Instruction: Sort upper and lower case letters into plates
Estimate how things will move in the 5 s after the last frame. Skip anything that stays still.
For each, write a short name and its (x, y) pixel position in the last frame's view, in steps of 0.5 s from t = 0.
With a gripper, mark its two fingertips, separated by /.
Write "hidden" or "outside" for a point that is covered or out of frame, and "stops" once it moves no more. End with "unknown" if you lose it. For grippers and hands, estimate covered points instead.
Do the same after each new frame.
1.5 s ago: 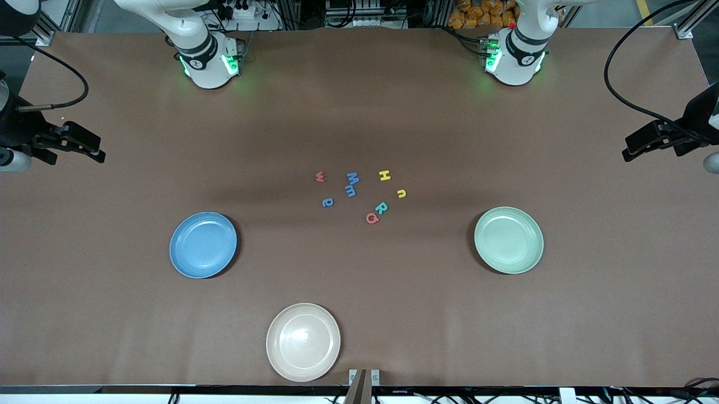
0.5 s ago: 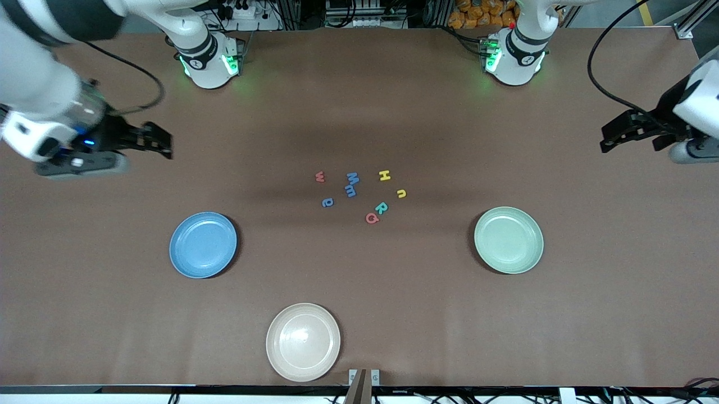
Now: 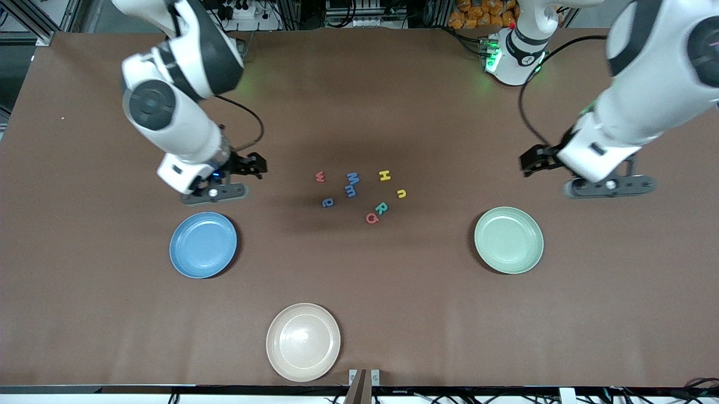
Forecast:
red letter w: (320, 176) hidden hidden hidden hidden hidden hidden (203, 237) stops
robot's left gripper: (527, 173)/(570, 171) (455, 189)/(495, 184) (430, 206)/(465, 196) (423, 215)/(455, 204) (421, 218)/(452, 206) (420, 214)/(451, 203) (419, 208)/(449, 197) (399, 191)/(428, 179) (383, 186)/(411, 174) (376, 183)/(401, 172) (377, 176)/(402, 166)
robot's right gripper: (222, 181)/(258, 175) (283, 184)/(311, 180) (305, 181)/(325, 179) (308, 179)/(327, 178) (314, 181)/(324, 180) (268, 201)/(277, 202) (198, 222)/(207, 222) (188, 232)/(197, 231) (175, 236)/(204, 234) (162, 229)/(196, 226) (144, 215)/(181, 212)

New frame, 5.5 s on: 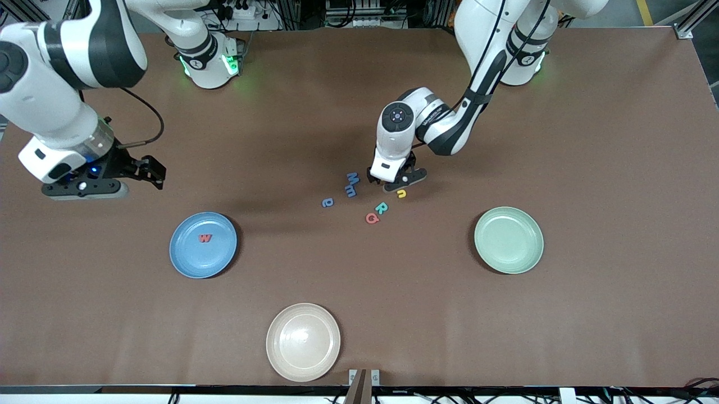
robot's left gripper: (378, 181)/(402, 171) (378, 184)/(398, 175) (377, 181)/(394, 174) (377, 179)/(390, 174) (378, 178)/(387, 174) (390, 185)/(400, 181) (433, 200)/(443, 197) (502, 226)/(513, 223) (497, 229)/(510, 226) (492, 234)/(522, 226) (478, 236)/(507, 225)
robot's right gripper: (118, 189)/(159, 187) (101, 171)/(145, 169) (81, 153)/(127, 152) (70, 144)/(118, 143) (70, 138)/(118, 136) (73, 135)/(121, 133) (82, 140)/(129, 137) (141, 169)/(184, 161) (246, 198)/(281, 189) (296, 206)/(327, 204) (310, 208)/(336, 207)

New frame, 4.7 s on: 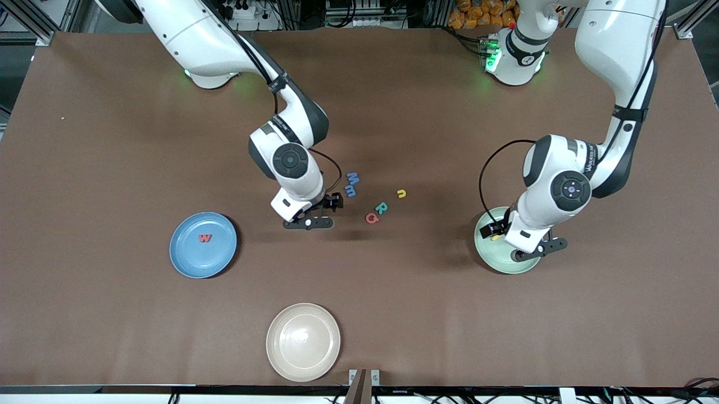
robot's left gripper: (488, 235)/(518, 226) (468, 235)/(497, 223) (452, 231)/(479, 216) (425, 223)/(452, 208) (409, 219)/(435, 203) (409, 234)/(426, 210) (407, 233)/(411, 204) (392, 226)/(387, 197) (390, 228)/(380, 202) (385, 224)/(376, 198) (384, 223)/(378, 203)
robot's right gripper: (304, 210)/(332, 209) (313, 206)/(338, 205) (315, 205)/(335, 205) (317, 205)/(332, 205) (307, 210)/(318, 210) (229, 229)/(241, 229) (201, 232)/(213, 232) (186, 233)/(216, 233) (160, 226)/(196, 227) (137, 212)/(175, 214) (108, 181)/(150, 182)

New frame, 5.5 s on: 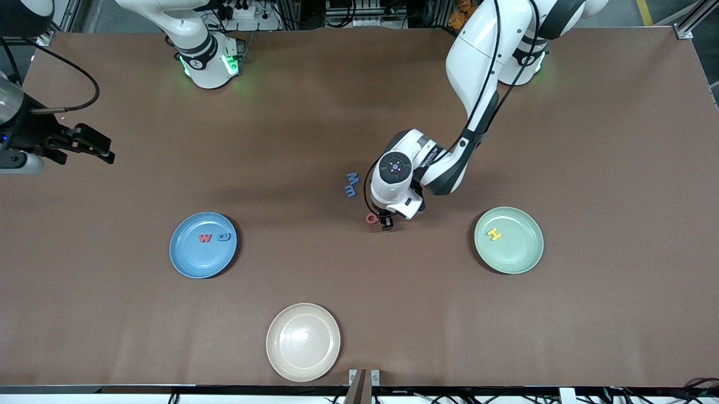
robot's left gripper: (382, 218)/(380, 207) (389, 216)/(388, 206) (418, 216)/(418, 206) (455, 216)/(457, 207) (503, 224)/(507, 216) (509, 228)/(522, 210) (498, 233)/(517, 208) (470, 237)/(488, 211) (454, 240)/(471, 213) (435, 234)/(452, 208) (408, 228)/(428, 204)
robot's right gripper: (69, 160)/(113, 160) (55, 155)/(101, 155) (45, 148)/(92, 148) (75, 146)/(122, 143) (169, 139)/(215, 136) (287, 165)/(325, 161) (331, 187)/(357, 183) (336, 195)/(359, 191) (340, 196)/(361, 193) (343, 194)/(358, 193) (340, 201)/(349, 201)

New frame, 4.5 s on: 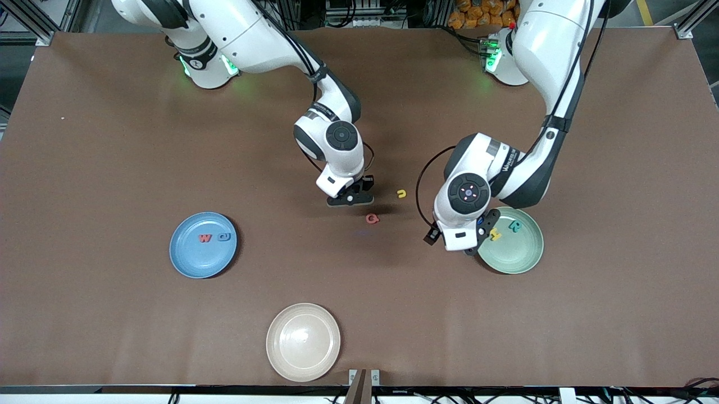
robot's left gripper: (433, 234)/(451, 208) (405, 228)/(426, 205) (385, 230)/(410, 212) (356, 212)/(384, 205) (358, 212)/(384, 202) (356, 212)/(379, 196) (372, 224)/(393, 207) (371, 227)/(393, 209) (366, 231)/(387, 213) (363, 229)/(381, 209) (364, 227)/(379, 210)
robot's right gripper: (344, 195)/(358, 193) (338, 203)/(346, 203) (262, 218)/(272, 218) (203, 234)/(212, 234) (182, 233)/(203, 235) (167, 227)/(201, 228) (141, 209)/(179, 209) (134, 201)/(175, 200) (117, 194)/(160, 193) (103, 183)/(146, 183) (86, 177)/(130, 175)

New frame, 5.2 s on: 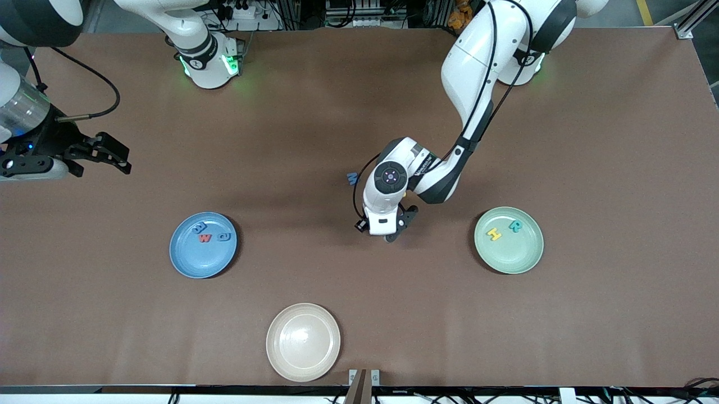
red letter Q: hidden hidden hidden hidden (496, 232) (528, 236) (514, 247) stops
robot's left gripper: (364, 227)/(377, 212) (366, 224)/(373, 216) (370, 226)/(377, 218) (407, 230)/(416, 222) (495, 237)/(505, 230) (526, 236)/(536, 230) (519, 244)/(536, 234) (517, 249)/(542, 233) (521, 251)/(548, 235) stops
robot's right gripper: (84, 173)/(128, 171) (104, 177)/(146, 173) (155, 190)/(195, 188) (244, 201)/(282, 197) (325, 194)/(357, 193) (371, 197)/(397, 196) (384, 201)/(408, 200) (388, 197)/(411, 196) (389, 198)/(409, 197) (390, 197)/(409, 196) (396, 197)/(406, 196)

